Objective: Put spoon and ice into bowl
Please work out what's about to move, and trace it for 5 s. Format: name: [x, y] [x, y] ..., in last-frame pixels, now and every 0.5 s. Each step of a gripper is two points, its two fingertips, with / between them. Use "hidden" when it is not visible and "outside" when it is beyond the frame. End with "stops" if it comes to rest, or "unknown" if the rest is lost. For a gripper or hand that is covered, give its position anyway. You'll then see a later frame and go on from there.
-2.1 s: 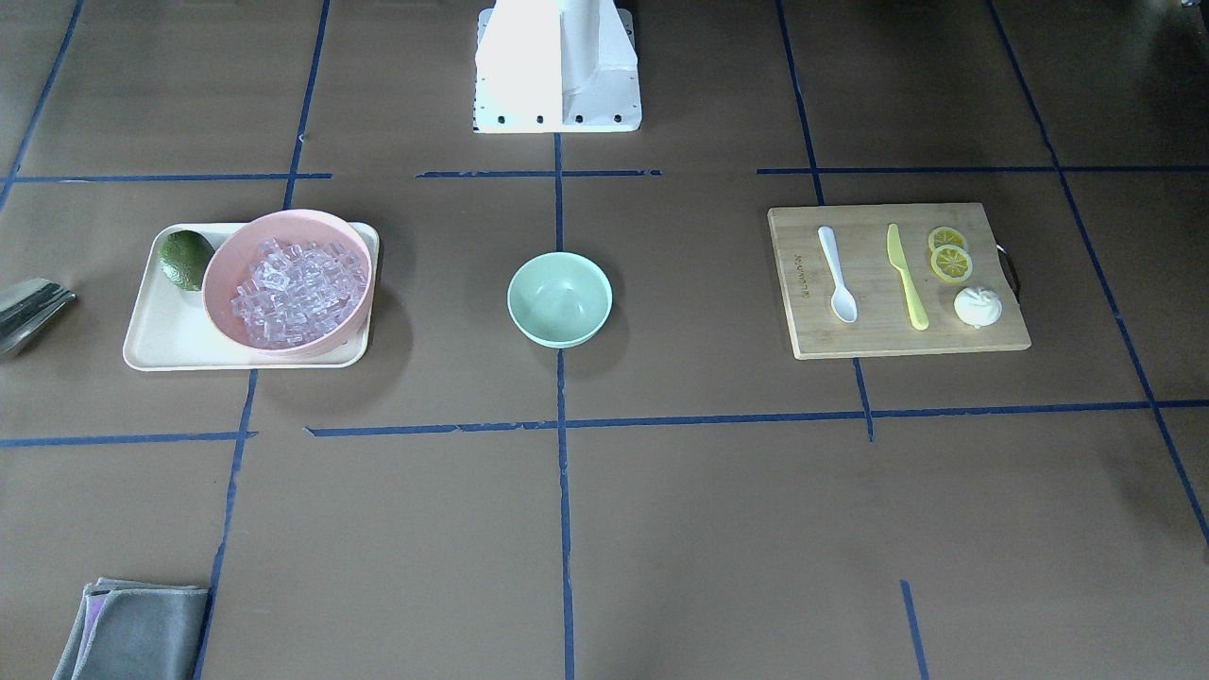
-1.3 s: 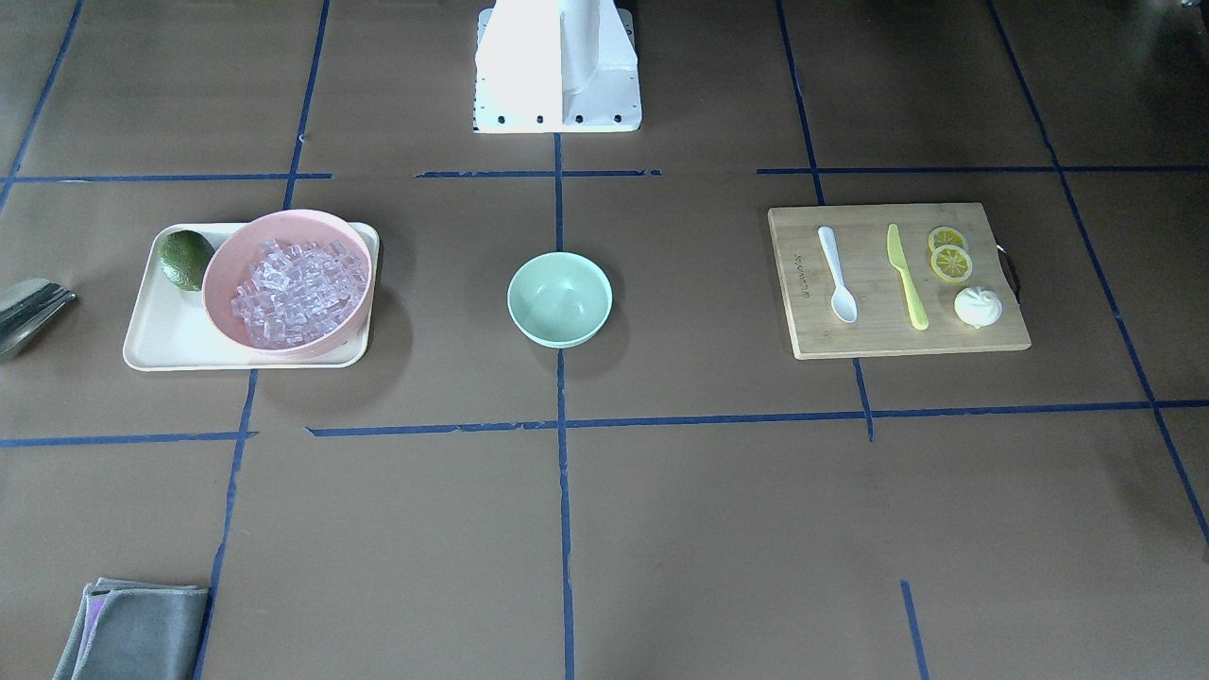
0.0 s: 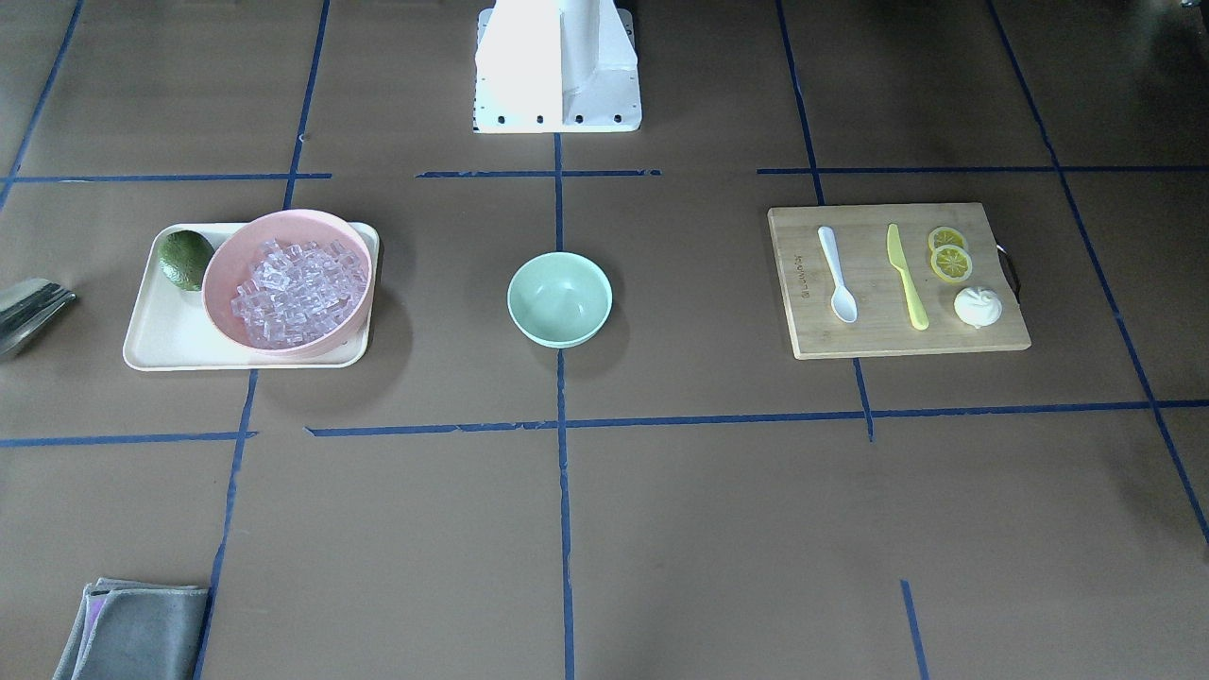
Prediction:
white plastic spoon: [837, 278] [837, 278] [837, 278] [837, 278] [837, 278] [837, 278] [814, 277] [744, 275] [675, 272] [634, 276] [602, 281]
robot's left gripper: outside [1192, 210]/[1121, 210] [986, 230]/[918, 235] [886, 272]/[823, 273] [866, 274]/[807, 275] [856, 274]/[814, 275] [839, 276]/[829, 276] [818, 269]/[807, 270] [684, 265]/[673, 265] [597, 257]/[586, 257] [575, 269]/[563, 269]

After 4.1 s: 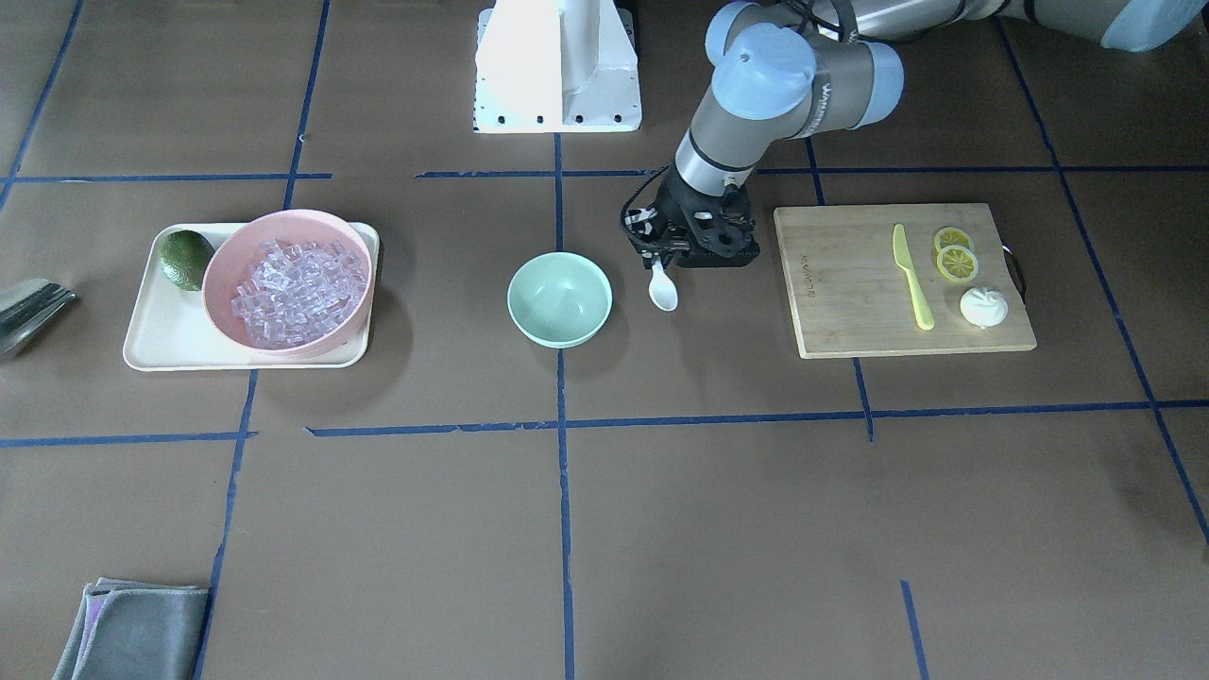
white plastic spoon: [659, 272] [627, 277] [595, 282] [563, 287] stops
clear ice cube: [266, 280] [266, 280] [266, 280] [266, 280] [266, 280] [266, 280] [266, 280] [266, 280] [266, 280] [266, 280] [352, 273]
robot's left gripper: [658, 263]/[648, 263] [589, 260]/[578, 260] [572, 269]/[561, 269] [589, 266]/[543, 266] [625, 266]/[564, 265] [729, 265]/[668, 263] [804, 256]/[744, 256] [813, 253]/[750, 253] stops
robot's right gripper: outside outside outside outside [82, 237]/[11, 242] [250, 256]/[181, 257] [310, 261]/[246, 254] [316, 268]/[256, 260] [309, 276]/[258, 268] [289, 278]/[268, 275] [310, 261]/[291, 259]

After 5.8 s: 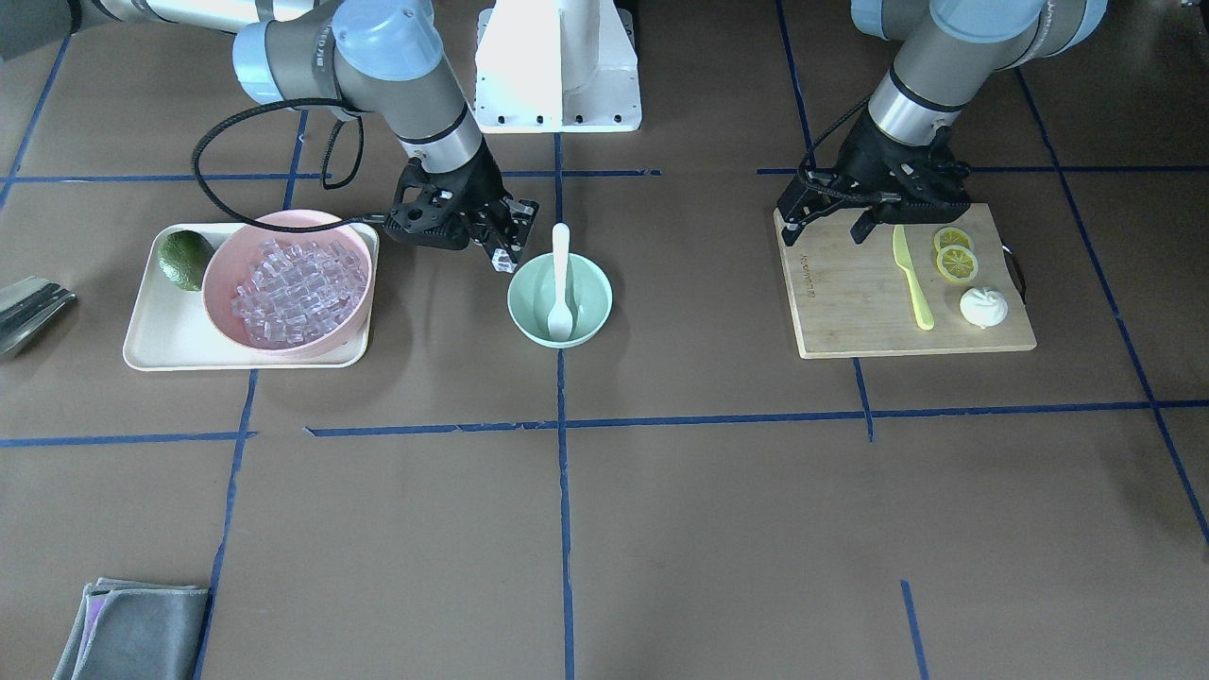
clear ice cube: [502, 261] [525, 290] [541, 310] stops
robot's left gripper: [851, 240]/[787, 242] [853, 239]/[789, 241] [856, 240]/[793, 242] [933, 239]/[866, 240] [1098, 235]/[1019, 229] outside/[1171, 209] outside outside stops
robot's right gripper: [523, 260]/[505, 257] [559, 281]/[540, 278] [564, 284]/[526, 279] [433, 283]/[371, 273] [192, 288]/[123, 287] [1, 263]/outside outside outside outside stops

